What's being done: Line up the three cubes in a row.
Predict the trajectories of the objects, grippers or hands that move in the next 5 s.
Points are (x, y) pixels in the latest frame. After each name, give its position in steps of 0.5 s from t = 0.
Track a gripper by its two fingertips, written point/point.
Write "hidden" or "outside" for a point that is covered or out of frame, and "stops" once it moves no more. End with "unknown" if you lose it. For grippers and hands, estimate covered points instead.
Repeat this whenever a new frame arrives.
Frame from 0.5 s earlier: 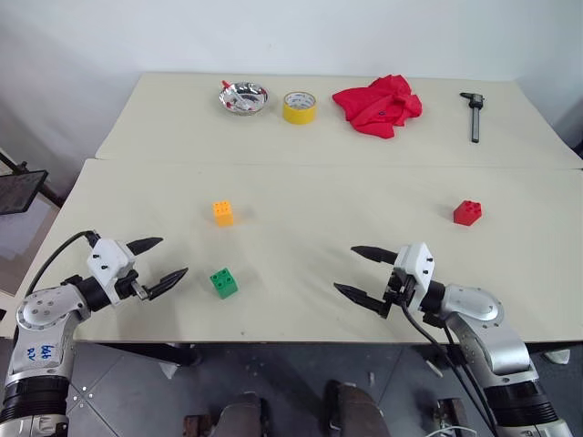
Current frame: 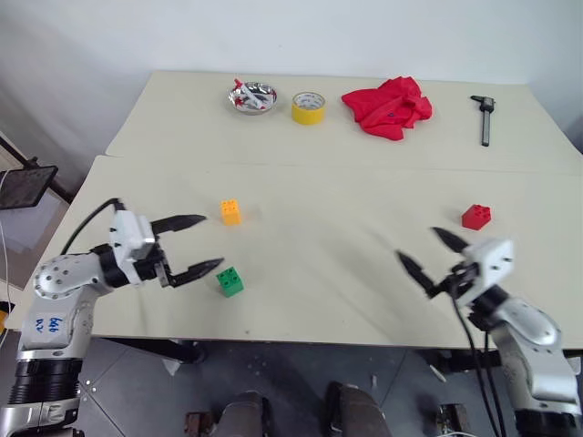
red toy block: (475, 217) (468, 213) (461, 209) (431, 222) (384, 243) (337, 265) (340, 266) (342, 267) stops
green toy block: (230, 281) (225, 283) (220, 285) (219, 285) (218, 286) (218, 286) (220, 285) (221, 285) (241, 280) (291, 266) (293, 267)
orange toy block: (230, 211) (224, 213) (217, 215) (215, 215) (215, 215) (214, 215) (219, 215) (220, 215) (222, 214) stops
left gripper: (207, 218)/(225, 259) (224, 222)/(239, 264) (242, 226)/(253, 269) (239, 226)/(250, 269) (228, 227)/(241, 269) (218, 229)/(231, 269) (160, 260)/(181, 290) (183, 279)/(198, 311) (233, 268)/(242, 292) (288, 257)/(290, 275) (291, 244)/(289, 277)
right gripper: (431, 228)/(396, 251) (447, 216)/(422, 233) (463, 204)/(447, 216) (436, 211)/(426, 227) (388, 228)/(384, 251) (340, 245)/(342, 275) (362, 236)/(360, 280) (366, 255)/(369, 308) (363, 266)/(367, 320) (374, 265)/(373, 317) (378, 267)/(373, 319)

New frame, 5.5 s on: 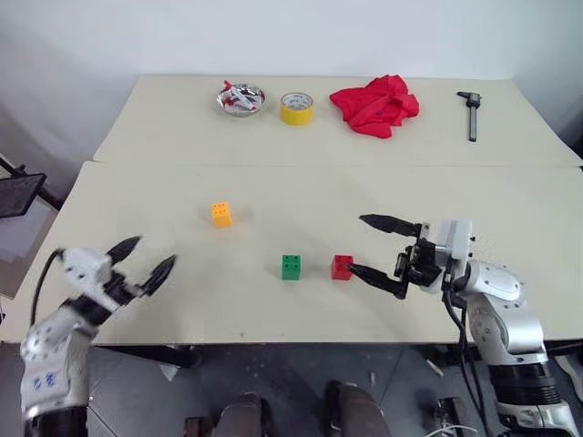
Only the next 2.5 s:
orange toy block: (221, 214) (224, 213) (220, 218) (223, 227) (232, 250) (242, 267)
left gripper: (142, 236)/(176, 255) (159, 226)/(192, 242) (209, 204)/(230, 227) (225, 223)/(234, 245) (233, 244)/(239, 263) (245, 256)/(247, 283)
right gripper: (359, 217)/(346, 265) (355, 223)/(341, 269) (355, 230)/(343, 276) (358, 234)/(344, 280) (358, 241)/(346, 287) (361, 257)/(355, 305)

